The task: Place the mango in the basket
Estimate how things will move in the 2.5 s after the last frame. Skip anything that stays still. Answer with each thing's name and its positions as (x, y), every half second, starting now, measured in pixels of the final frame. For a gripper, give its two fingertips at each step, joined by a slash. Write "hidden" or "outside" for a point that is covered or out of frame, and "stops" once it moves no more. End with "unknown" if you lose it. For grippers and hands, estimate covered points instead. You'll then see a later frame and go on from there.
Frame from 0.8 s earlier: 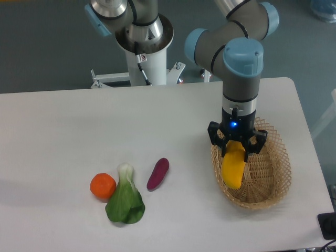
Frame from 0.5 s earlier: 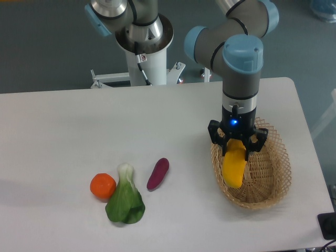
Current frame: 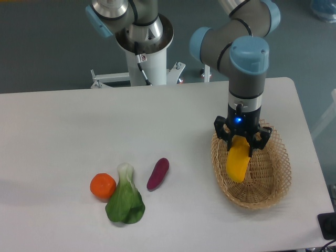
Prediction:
yellow mango: (238, 159) (243, 153) (239, 153) stops
gripper: (249, 155)/(229, 150) (257, 149)/(239, 142) (254, 151)/(231, 140) (269, 148)/(240, 137) (272, 131)/(241, 119) (273, 129)/(242, 117)

